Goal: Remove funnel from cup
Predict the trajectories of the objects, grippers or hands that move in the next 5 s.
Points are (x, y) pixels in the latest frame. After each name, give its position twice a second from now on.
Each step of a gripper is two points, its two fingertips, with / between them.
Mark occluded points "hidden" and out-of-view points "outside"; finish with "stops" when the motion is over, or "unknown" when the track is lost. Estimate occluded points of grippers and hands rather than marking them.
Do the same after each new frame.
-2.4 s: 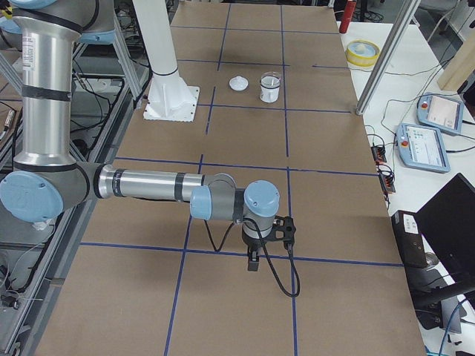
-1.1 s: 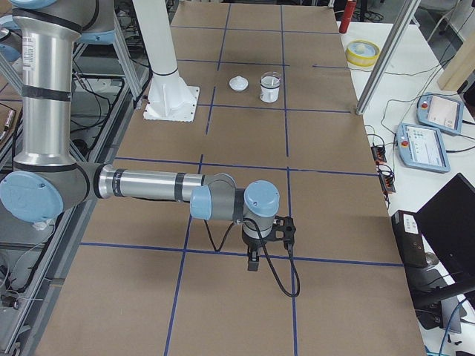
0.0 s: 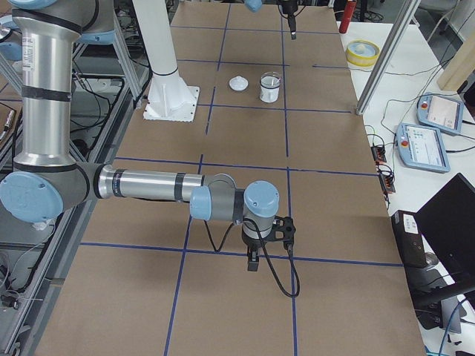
clear funnel: (271, 79) (271, 79) (271, 79) (270, 79) (269, 79) (268, 71) (273, 57) (282, 56) (292, 63) (302, 69) (304, 72)
robot's left gripper: (292, 37)/(293, 42) (280, 62)/(286, 69) (271, 79)/(276, 88) (268, 85)/(272, 92) (271, 88)/(271, 89) (274, 80)/(274, 81) (276, 62)/(276, 62) (298, 56)/(298, 56) (313, 65)/(314, 65) (310, 70)/(310, 70) (312, 72)/(312, 72)

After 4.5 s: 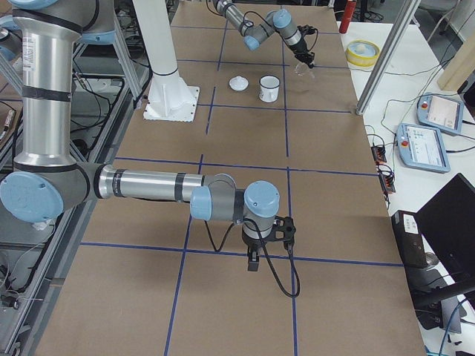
robot's left gripper: (310, 70)/(310, 70) (312, 72)/(312, 72) (311, 73)/(311, 73) (309, 75)/(311, 75) (307, 68)/(314, 68) (288, 41)/(294, 46) (263, 41)/(264, 49) (241, 60)/(242, 69) (238, 73)/(239, 82) (239, 77)/(239, 84) (239, 77)/(239, 84)

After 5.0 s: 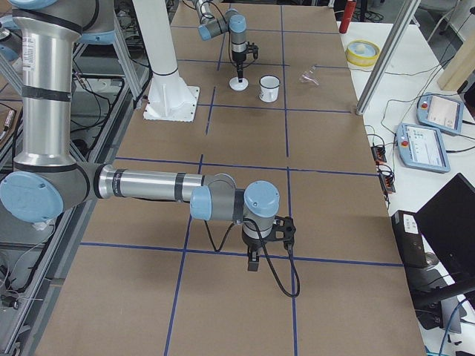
white lid with knob: (238, 83) (239, 83) (242, 74) (251, 61) (267, 60) (274, 67) (276, 75) (273, 76) (269, 78) stops
robot's left gripper: (239, 77)/(239, 84) (239, 79)/(239, 83) (240, 74)/(240, 78) (251, 52)/(252, 56) (268, 52)/(270, 56) (277, 66)/(279, 70) (276, 70)/(278, 74) (273, 71)/(275, 75) (270, 74)/(271, 78) stops

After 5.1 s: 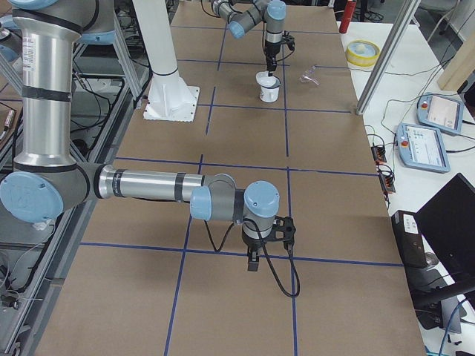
robot's left gripper: (267, 75)/(269, 78) (269, 74)/(271, 77) (272, 74)/(274, 78) (272, 74)/(274, 78) (272, 74)/(274, 78) (270, 69)/(275, 78) (279, 45)/(279, 53) outside/(290, 2) outside outside outside

